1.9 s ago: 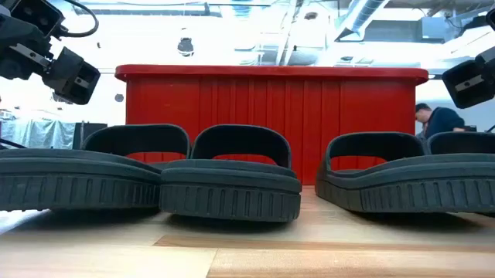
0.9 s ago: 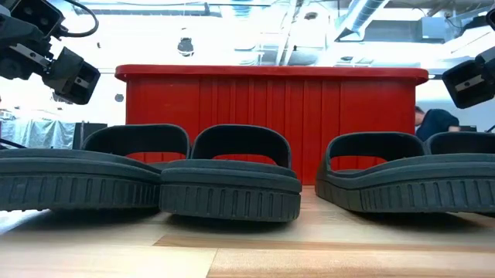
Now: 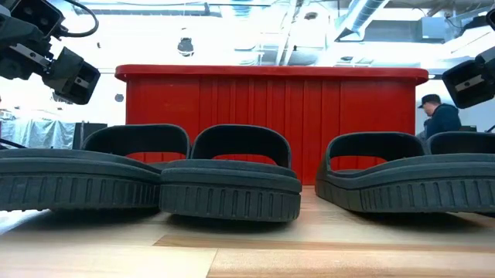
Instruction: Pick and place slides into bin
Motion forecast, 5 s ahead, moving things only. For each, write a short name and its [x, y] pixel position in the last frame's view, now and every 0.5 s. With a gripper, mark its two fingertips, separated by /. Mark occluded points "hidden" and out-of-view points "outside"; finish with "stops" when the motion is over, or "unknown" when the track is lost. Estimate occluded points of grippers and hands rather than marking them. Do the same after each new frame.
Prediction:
black slide sandal: [87, 168] [87, 168] [87, 168] [87, 168] [87, 168] [87, 168] [87, 168] [87, 168] [87, 168] [87, 173] [89, 182]
robot's left gripper: [81, 58]/[37, 29] [82, 58]/[39, 30] [96, 71]/[63, 45] [125, 27]/outside outside outside outside outside outside [72, 66]/outside [64, 164]/outside

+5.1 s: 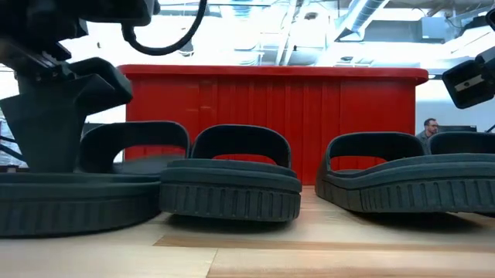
black slide sandal: [89, 184] [81, 168] [72, 153] [72, 129] [101, 72] [133, 23] [182, 5] hidden [216, 19] [225, 48] [229, 82]
robot's left gripper: [57, 189]/outside [80, 211]/[17, 234] outside outside outside outside outside outside outside [223, 28]/[223, 28] [225, 57]/[225, 57]

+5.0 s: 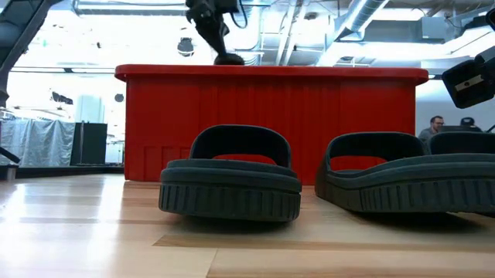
robot's left gripper: [225, 57]/[225, 57] [214, 102]/[214, 102] [204, 132]/[204, 132] [199, 142]/[199, 142] [200, 142]/[198, 142] [198, 142]/[192, 142] [211, 104]/[205, 105] [221, 31]/[218, 34] outside outside outside

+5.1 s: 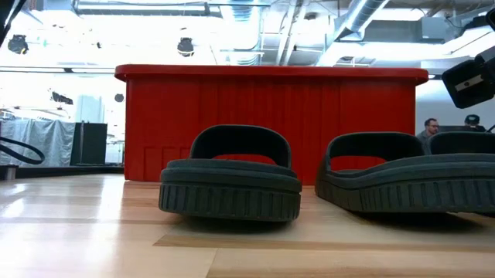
black slide sandal: [232, 176] [232, 176] [232, 176] [232, 176] [231, 179] [231, 182] [226, 184] [173, 171] [105, 119] [129, 63] hidden
robot's left gripper: outside outside [219, 63]/[188, 43] [245, 121]/[235, 135] [230, 213]/[216, 252] [227, 246]/[226, 252] [212, 246]/[211, 253] [137, 179]/[131, 182] [10, 23]/outside outside outside

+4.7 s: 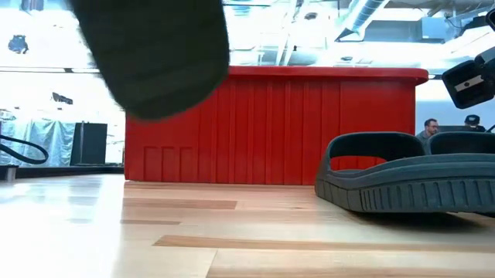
black slide sandal: [153, 42] hidden hidden hidden [242, 2] [243, 25] hidden hidden hidden hidden hidden
robot's left gripper: outside outside outside outside outside outside [243, 44]/[243, 44] [240, 87]/[240, 88] [243, 101]/[243, 101] [244, 132]/[244, 133] [245, 137]/[245, 137]

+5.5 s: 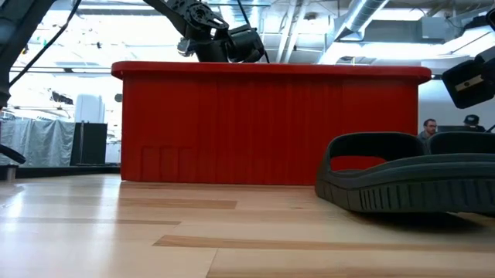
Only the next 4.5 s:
robot's left gripper: [243, 139]/[243, 139] [242, 139]/[241, 141] [241, 139]/[241, 141] [242, 139]/[241, 141] [240, 138]/[240, 142] [239, 120]/[239, 124] [236, 74]/[237, 77] [237, 0]/outside outside outside

